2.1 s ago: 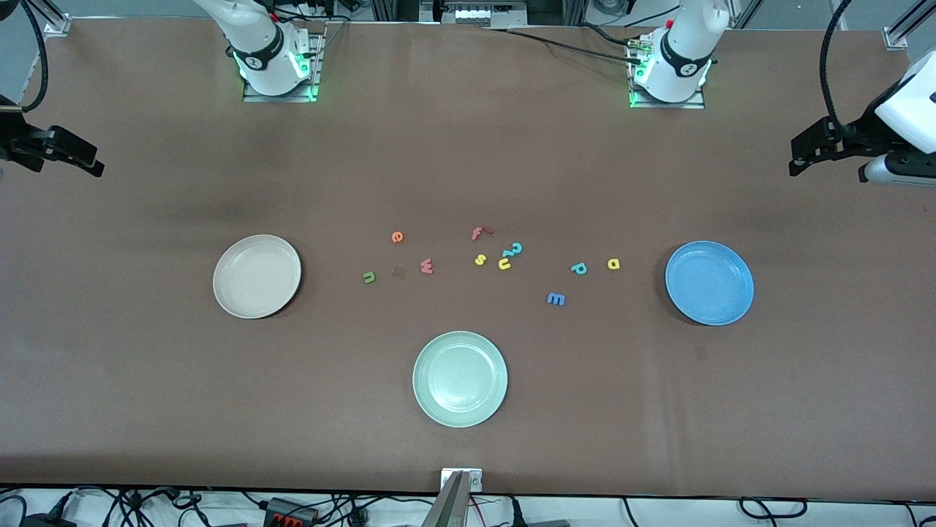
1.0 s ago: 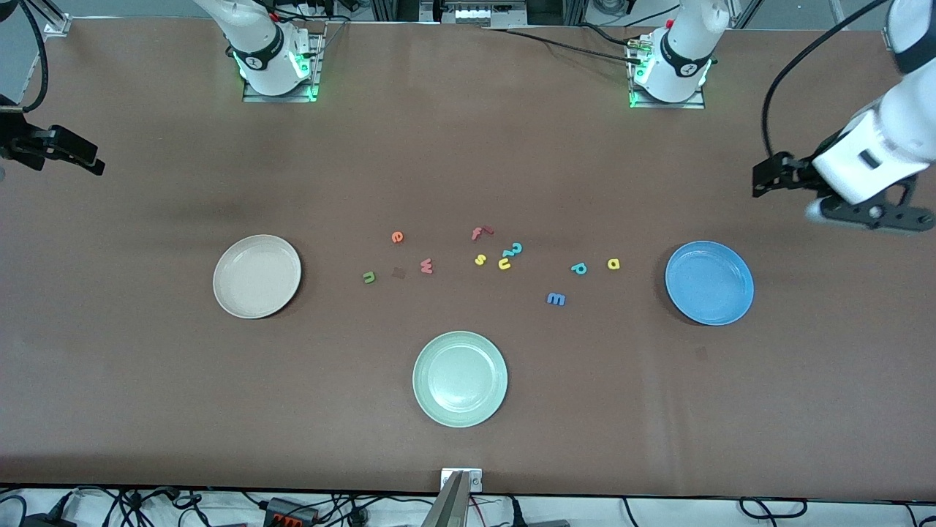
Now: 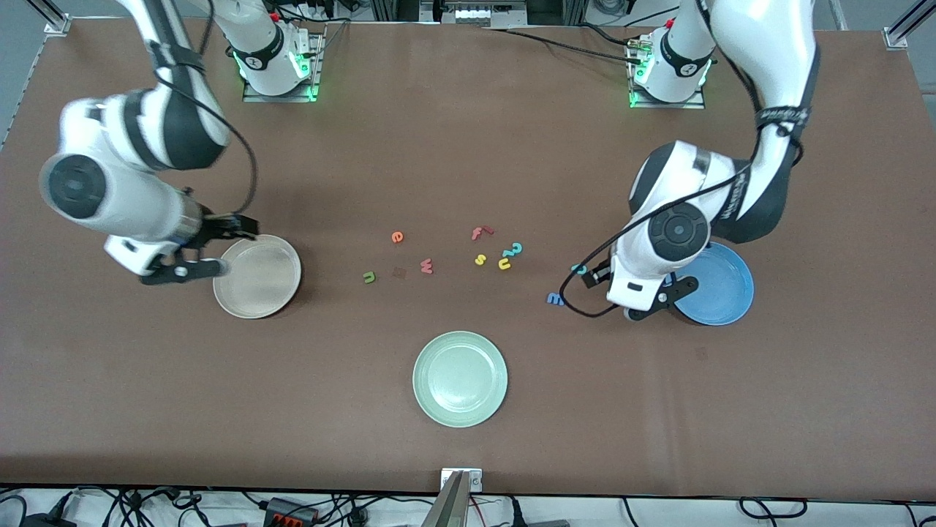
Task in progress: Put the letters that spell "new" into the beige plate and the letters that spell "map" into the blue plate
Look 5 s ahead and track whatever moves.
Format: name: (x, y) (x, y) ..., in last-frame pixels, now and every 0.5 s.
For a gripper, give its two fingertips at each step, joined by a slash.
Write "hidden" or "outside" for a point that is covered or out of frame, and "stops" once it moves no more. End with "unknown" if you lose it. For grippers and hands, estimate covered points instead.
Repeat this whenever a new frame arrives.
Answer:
green letter n: (369, 277) (369, 277) (369, 277) (369, 277) (363, 280) (351, 288) hidden hidden hidden (262, 272) (262, 272)
blue letter m: (556, 299) (556, 299) (556, 299) (556, 299) (563, 295) (579, 287) hidden hidden hidden hidden hidden
robot's left gripper: (595, 277)/(633, 256) (572, 316)/(584, 278) (556, 315)/(563, 284) (556, 312)/(560, 292) (555, 310)/(557, 299) (570, 299)/(577, 290) (639, 293)/(652, 290) (688, 286)/(700, 286) (688, 279)/(709, 282) (653, 270)/(693, 282) (591, 259)/(619, 288)
robot's right gripper: (204, 242)/(250, 236) (308, 263)/(349, 257) (338, 271)/(376, 267) (353, 274)/(383, 270) (362, 276)/(379, 274) (357, 283)/(368, 282) (262, 280)/(274, 281) (252, 267)/(266, 269) (249, 265)/(289, 266) (321, 249)/(360, 244) (365, 236)/(402, 231)

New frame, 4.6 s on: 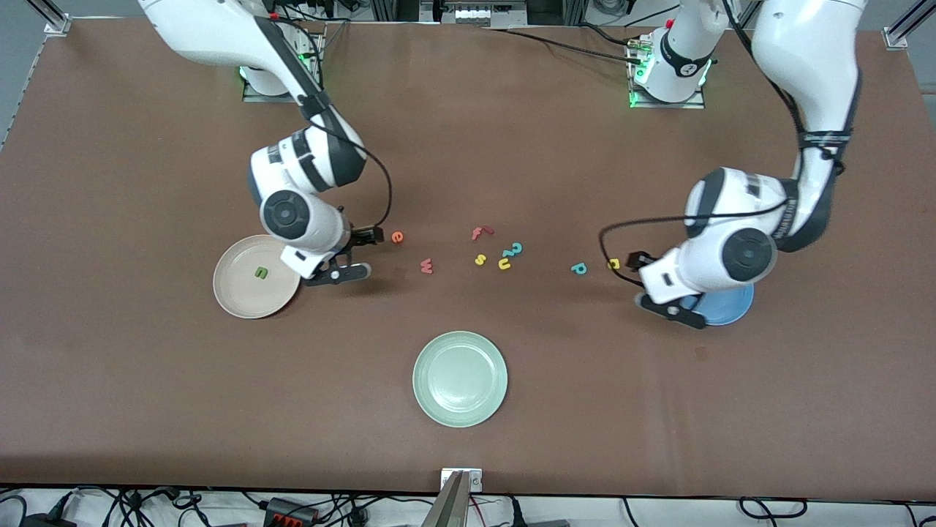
orange letter e: (396, 236) (396, 236) (396, 236) (396, 236) hidden hidden (269, 266) (273, 269) (279, 272) hidden (279, 272)
teal letter p: (579, 268) (579, 268) (579, 268) (579, 268) hidden hidden hidden hidden (683, 287) stops
robot's left gripper: (637, 269)/(676, 283) (585, 257)/(611, 287) (568, 251)/(586, 279) (573, 258)/(584, 276) (584, 267)/(590, 276) (675, 269)/(684, 278) (702, 280)/(711, 288) (684, 274)/(707, 293) (634, 257)/(672, 270) (603, 259)/(640, 258) (601, 264)/(627, 263)
robot's right gripper: (332, 247)/(371, 241) (370, 234)/(406, 228) (375, 238)/(408, 233) (380, 237)/(407, 234) (387, 237)/(402, 235) (381, 244)/(392, 243) (300, 272)/(311, 273) (263, 268)/(275, 268) (265, 271)/(284, 272) (300, 278)/(339, 273) (364, 274)/(403, 264)

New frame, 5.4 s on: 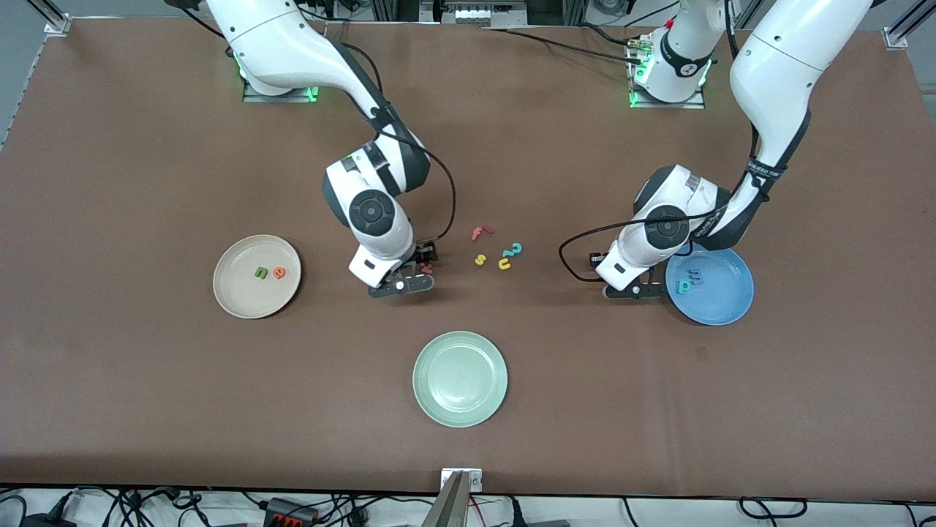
red letter w: (427, 266) (427, 266) (427, 266) (427, 266) hidden hidden hidden hidden (243, 280) stops
robot's left gripper: (603, 266)/(618, 266) (616, 264)/(627, 263) (663, 265)/(676, 266) (710, 280)/(722, 283) (719, 290)/(732, 294) (715, 276)/(754, 290) (737, 251)/(787, 268) (747, 224)/(803, 239) (776, 201)/(834, 208) (777, 197)/(835, 200) (777, 191)/(835, 195)
robot's right gripper: (388, 269)/(423, 263) (402, 266)/(429, 264) (411, 265)/(437, 264) (416, 267)/(435, 266) (418, 269)/(428, 269) (364, 296)/(375, 297) (263, 284)/(274, 285) (233, 276)/(244, 276) (227, 279)/(248, 278) (161, 278)/(204, 280) (67, 264)/(117, 269)

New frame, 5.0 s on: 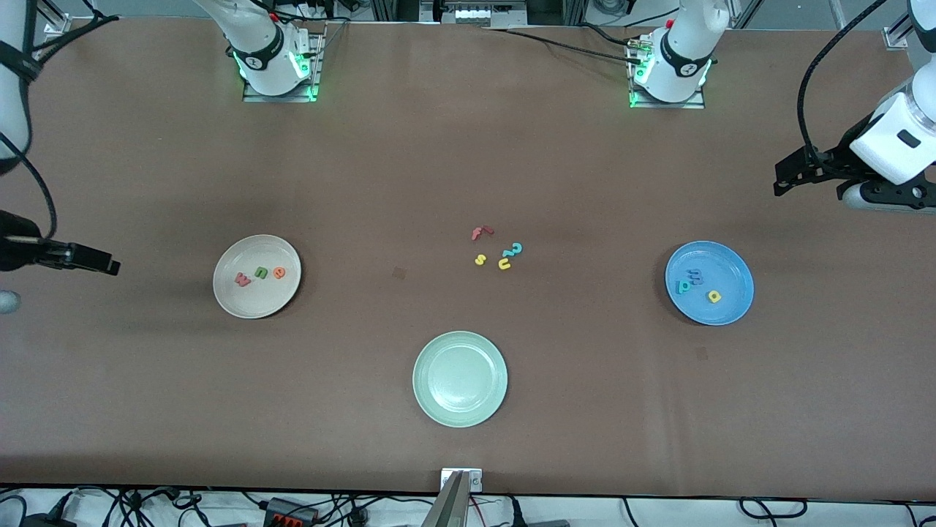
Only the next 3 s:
robot's right gripper: (65, 263)/(115, 269) outside/(52, 222) (14, 188)/(72, 195) (29, 178)/(86, 183) stops

